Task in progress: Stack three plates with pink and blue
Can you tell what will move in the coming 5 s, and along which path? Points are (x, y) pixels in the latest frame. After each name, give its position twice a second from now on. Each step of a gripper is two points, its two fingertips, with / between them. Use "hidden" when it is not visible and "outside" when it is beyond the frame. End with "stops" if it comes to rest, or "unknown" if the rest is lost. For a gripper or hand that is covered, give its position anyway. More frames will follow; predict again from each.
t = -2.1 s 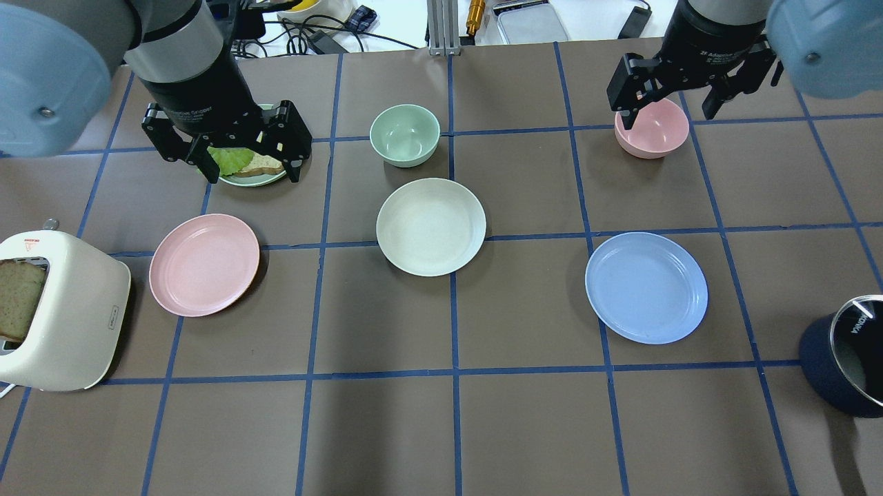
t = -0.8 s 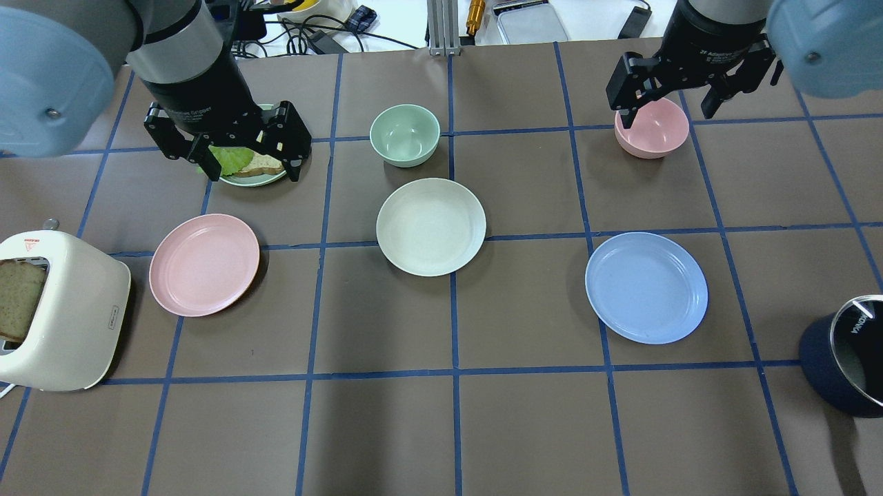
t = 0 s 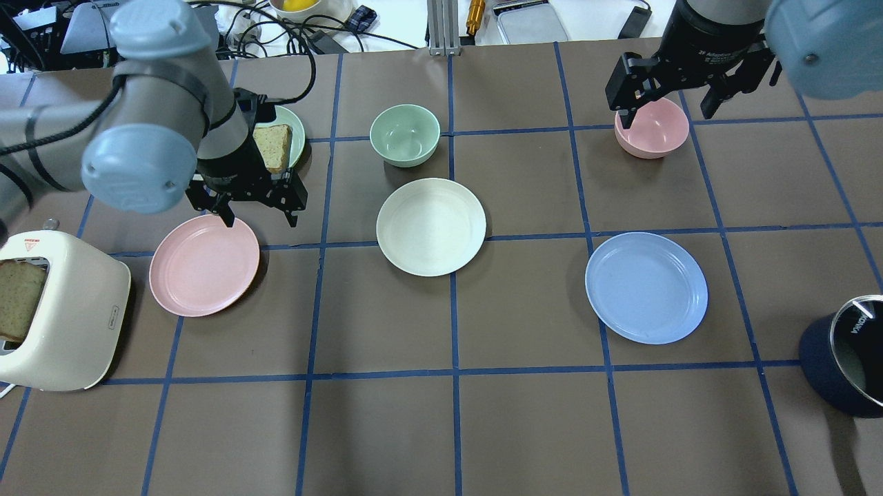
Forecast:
pink plate: (204, 265) (204, 265) (210, 272) (236, 257) (268, 236) (338, 214) (395, 216) (419, 220) (425, 226) stops
blue plate: (646, 288) (646, 288) (646, 288) (646, 288) (646, 288) (646, 288) (646, 288) (646, 288) (646, 288) (645, 288) (641, 265)
robot's left gripper: (234, 222)/(292, 221) (236, 260)/(285, 260) (259, 270)/(275, 270) (269, 267)/(271, 267) (311, 231)/(313, 232) (393, 197)/(395, 197) (453, 199)/(455, 199) (472, 209)/(474, 209) (472, 217)/(483, 217) (439, 198)/(487, 198) (340, 185)/(404, 189)
robot's right gripper: (627, 122)/(701, 114) (618, 123)/(691, 117) (617, 125)/(690, 120) (623, 128)/(696, 124) (648, 127)/(721, 126) (690, 179)/(757, 183) (691, 240)/(749, 248) (684, 268)/(738, 275) (679, 279)/(728, 283) (684, 283)/(714, 286) (698, 279)/(700, 279)

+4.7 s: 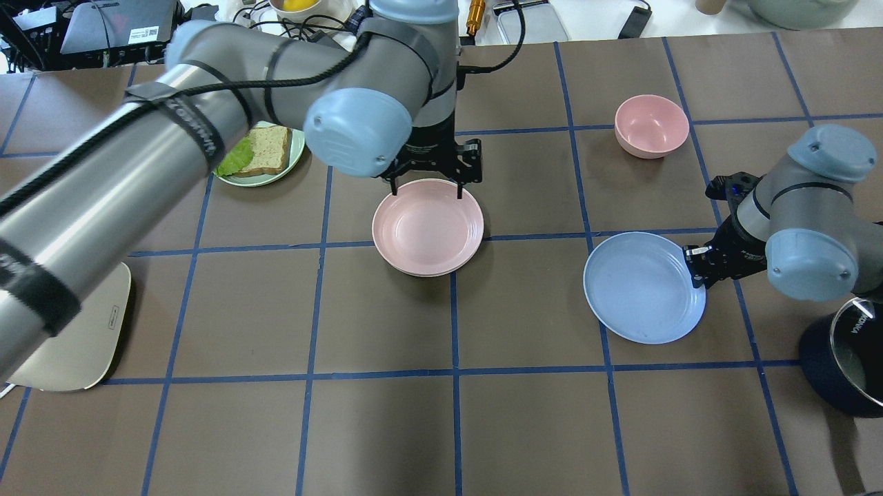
blue plate: (644, 288) (637, 244) (600, 197) (501, 180) (431, 199) (428, 209) (431, 217) (430, 223) stops
robot's left gripper: (397, 190)/(456, 193) (295, 182)/(366, 185) (229, 203)/(306, 199) (209, 195)/(286, 187) (209, 188)/(285, 180) (208, 186)/(284, 178) (208, 186)/(284, 178) (208, 186)/(284, 177) (208, 186)/(284, 177) (200, 183)/(277, 175) (181, 171)/(259, 161)
robot's right gripper: (692, 282)/(705, 284) (698, 265)/(700, 266) (669, 189)/(671, 189) (549, 181)/(551, 182) (483, 208)/(485, 209) (482, 218)/(483, 218) (486, 225)/(488, 225) (488, 210)/(508, 215) (541, 148)/(595, 157) (597, 127)/(665, 130) (611, 133)/(684, 132)

